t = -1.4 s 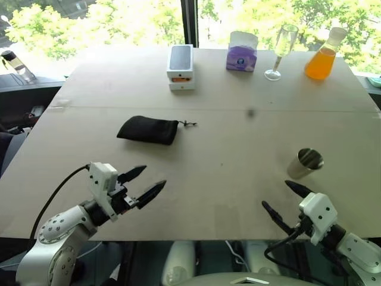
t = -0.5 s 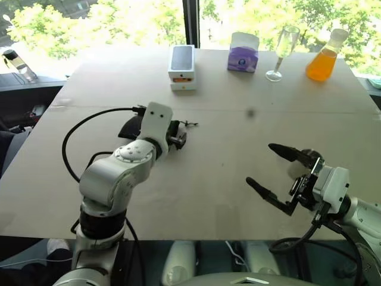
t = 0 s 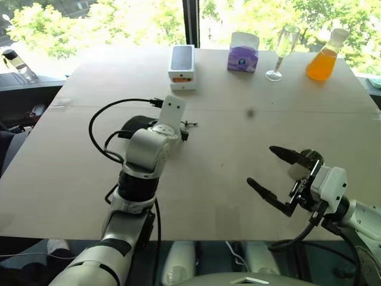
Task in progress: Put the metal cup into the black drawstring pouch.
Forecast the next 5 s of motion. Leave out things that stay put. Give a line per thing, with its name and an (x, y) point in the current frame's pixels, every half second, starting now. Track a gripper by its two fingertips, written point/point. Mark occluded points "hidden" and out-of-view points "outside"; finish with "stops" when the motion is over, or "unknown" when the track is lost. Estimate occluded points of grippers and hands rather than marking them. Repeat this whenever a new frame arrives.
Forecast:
black drawstring pouch: (149, 130) (163, 129) (177, 129) (186, 128) (190, 130) (193, 129) (193, 125) (196, 120) (196, 101) (196, 95) (195, 95)
metal cup: (305, 164) (305, 164) (305, 164) (306, 164) (309, 163) (289, 156) (249, 142) (213, 130) hidden hidden hidden
left gripper: (170, 125)/(180, 131) (184, 124)/(191, 129) (199, 124)/(202, 127) (208, 124)/(209, 127) (213, 125)/(214, 128) (214, 124)/(216, 127) (214, 121)/(216, 124) (216, 119)/(217, 123) (214, 115)/(215, 119) (214, 110)/(216, 114) (216, 106)/(218, 110)
right gripper: (269, 147)/(247, 178) (290, 143)/(265, 172) (310, 139)/(283, 166) (319, 145)/(295, 168) (307, 156)/(298, 168) (282, 153)/(279, 162) (242, 140)/(238, 148) (208, 130)/(202, 138) (213, 115)/(207, 120) (214, 109)/(208, 115) (213, 108)/(208, 114)

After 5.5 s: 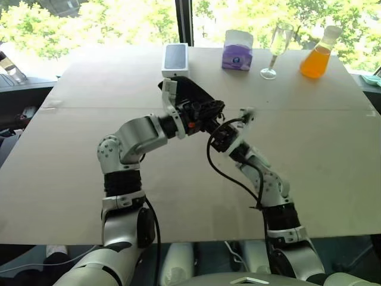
black drawstring pouch: (192, 99) (202, 119) (207, 145) (216, 152) (205, 124) (206, 125) (214, 136) (206, 140) (198, 144) (196, 157) (196, 157)
left gripper: (222, 102)/(224, 105) (225, 112)/(227, 116) (222, 128)/(224, 132) (229, 136)/(230, 140) (216, 108)/(218, 112) (208, 119)/(209, 123) (227, 145)/(229, 148) (213, 126)/(220, 137) (199, 107)/(211, 125) (194, 124)/(205, 148) (181, 157)/(183, 190)
right gripper: (204, 114)/(199, 120) (203, 124)/(199, 130) (197, 142)/(194, 148) (213, 141)/(209, 151) (198, 117)/(193, 126) (221, 131)/(213, 146) (248, 145)/(238, 157) (245, 146)/(236, 157) (242, 147)/(233, 158) (234, 153)/(226, 165) (224, 169)/(219, 183)

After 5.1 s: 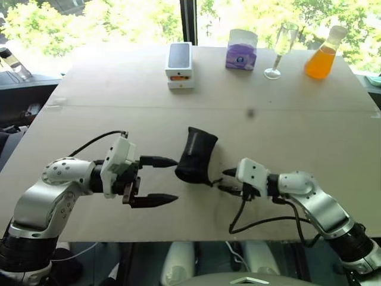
black drawstring pouch: (196, 157) (196, 157) (207, 155) (210, 154) stops
left gripper: (178, 163)/(179, 198) (177, 162)/(179, 195) (193, 160)/(198, 192) (229, 126)/(240, 154) (238, 137)/(246, 165) (246, 143)/(248, 150) (246, 145)/(249, 150) (244, 148)/(246, 153) stops
right gripper: (222, 172)/(218, 187) (214, 182)/(213, 186) (235, 154)/(234, 157) (237, 142)/(235, 147) (239, 141)/(237, 145) (239, 139)/(238, 144) (245, 135)/(243, 139) (254, 130)/(251, 135) (249, 141)/(243, 154) (251, 144)/(246, 155) (253, 144)/(246, 152)

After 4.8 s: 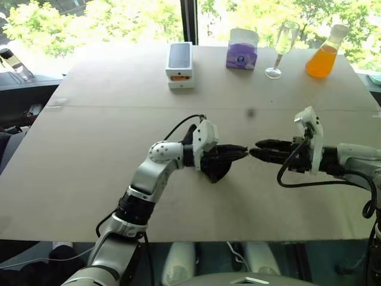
left gripper: (247, 148)/(248, 154) (246, 149)/(247, 154) (245, 149)/(247, 154) (246, 149)/(247, 154) (247, 149)/(248, 154) (247, 148)/(248, 153) (247, 146)/(248, 155) (236, 142)/(238, 158) (222, 147)/(227, 167) (218, 151)/(224, 173) (219, 152)/(223, 172)
right gripper: (255, 144)/(249, 151) (249, 146)/(243, 152) (244, 147)/(239, 153) (243, 145)/(239, 150) (243, 142)/(240, 145) (243, 139)/(236, 142) (246, 143)/(238, 147) (260, 152)/(249, 162) (258, 157)/(243, 173) (246, 156)/(231, 171) (238, 159)/(231, 165)

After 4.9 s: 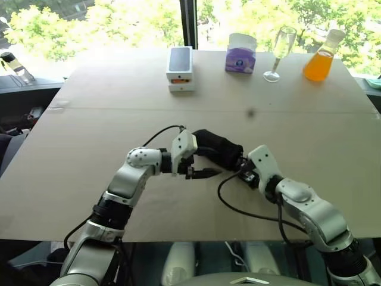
black drawstring pouch: (216, 149) (216, 149) (217, 150) (220, 150) (224, 151) stops
left gripper: (218, 151)/(223, 172) (219, 152)/(223, 172) (219, 150)/(224, 171) (238, 138)/(243, 159) (257, 127)/(262, 148) (262, 133)/(264, 140) (261, 136)/(263, 141) (260, 137)/(261, 143) (259, 139)/(260, 144) (258, 140)/(259, 145) (257, 136)/(259, 141)
right gripper: (236, 158)/(229, 164) (247, 162)/(241, 166) (256, 156)/(254, 159) (257, 145)/(254, 149) (257, 134)/(254, 139) (258, 132)/(255, 136) (260, 131)/(257, 135) (262, 128)/(256, 134) (262, 125)/(253, 132) (263, 122)/(251, 130) (261, 125)/(250, 125)

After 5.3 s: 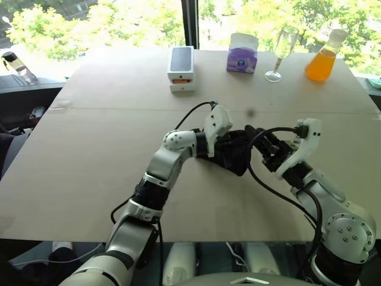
black drawstring pouch: (226, 152) (226, 152) (226, 151) (226, 152) (226, 152) (226, 151) (226, 149) (226, 147) (226, 147) (226, 147) (243, 141)
left gripper: (255, 132)/(257, 138) (256, 132)/(258, 137) (256, 132)/(258, 137) (255, 132)/(257, 137) (255, 132)/(257, 137) (254, 130)/(256, 135) (254, 126)/(256, 131) (253, 124)/(255, 129) (253, 124)/(255, 130) (254, 125)/(255, 130) (251, 124)/(262, 140)
right gripper: (255, 129)/(245, 126) (262, 127)/(252, 123) (262, 131)/(251, 132) (265, 127)/(252, 130) (268, 123)/(254, 128) (264, 126)/(252, 127) (263, 125)/(254, 122) (256, 123)/(245, 125) (255, 119)/(241, 120) (251, 118)/(244, 118) (278, 100)/(273, 100)

